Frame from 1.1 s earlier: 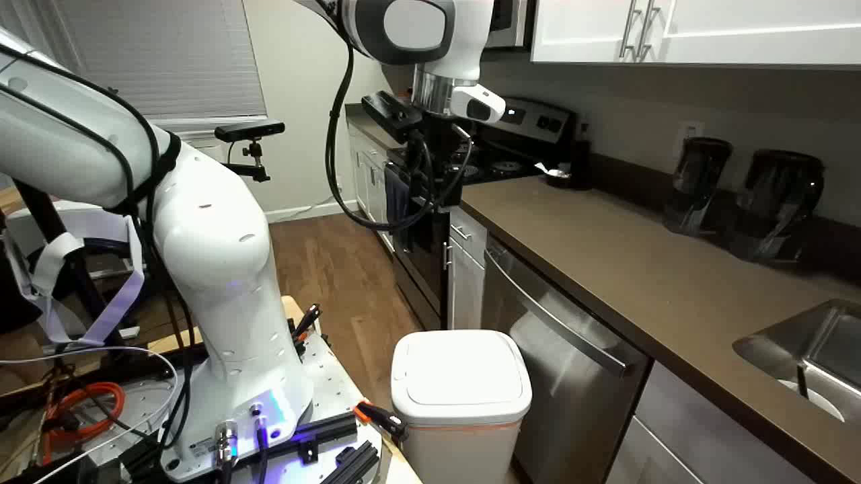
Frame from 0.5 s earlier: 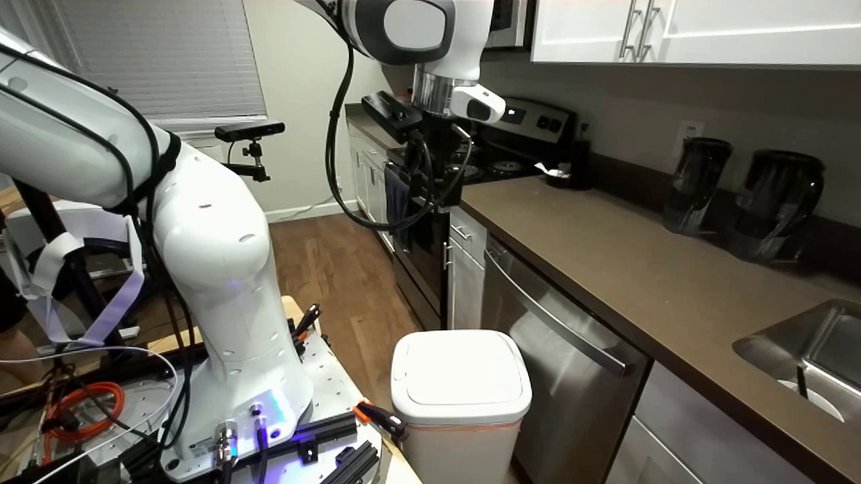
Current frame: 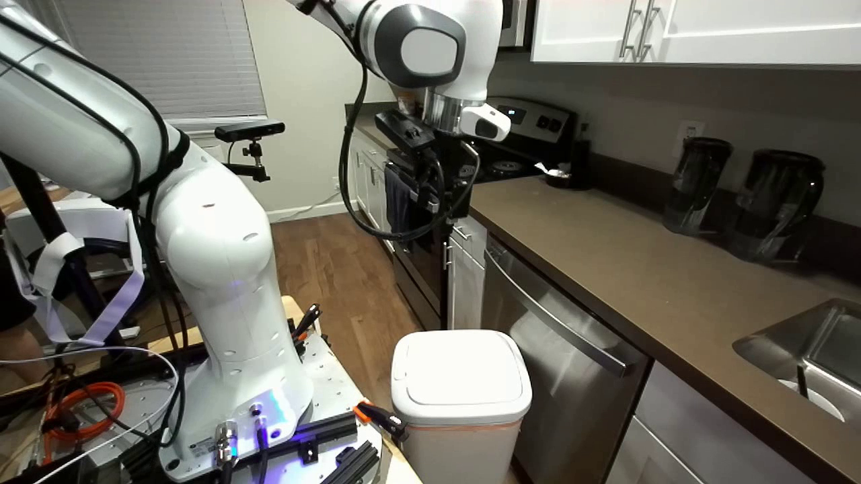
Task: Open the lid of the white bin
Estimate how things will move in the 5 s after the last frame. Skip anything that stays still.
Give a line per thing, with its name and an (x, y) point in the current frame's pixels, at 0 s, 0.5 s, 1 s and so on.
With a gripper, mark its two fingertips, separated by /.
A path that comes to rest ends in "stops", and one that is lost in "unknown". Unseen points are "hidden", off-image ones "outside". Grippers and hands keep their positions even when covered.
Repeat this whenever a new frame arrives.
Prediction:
gripper: (444, 233)/(423, 209) (438, 269)/(422, 244) (422, 296)/(411, 270) (417, 304)/(408, 279) (403, 316)/(396, 292) (384, 332)/(380, 308) (382, 345)/(379, 320) (384, 350)/(381, 326) (390, 354)/(386, 331) stops

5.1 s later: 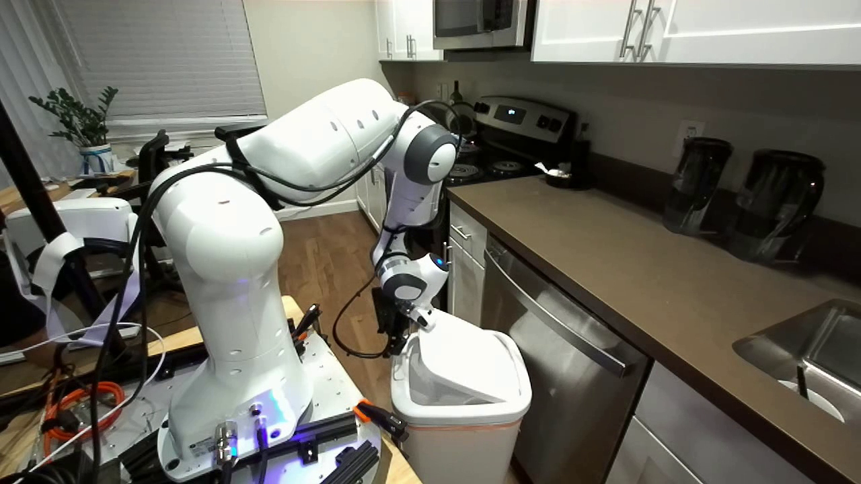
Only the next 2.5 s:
white bin lid: (465, 354) (495, 339) (505, 335) stops
gripper: (386, 356)/(381, 334) (367, 341)/(360, 318) (364, 335)/(357, 311) (392, 329)/(385, 306) (412, 319)/(403, 298) (412, 291)/(401, 274)

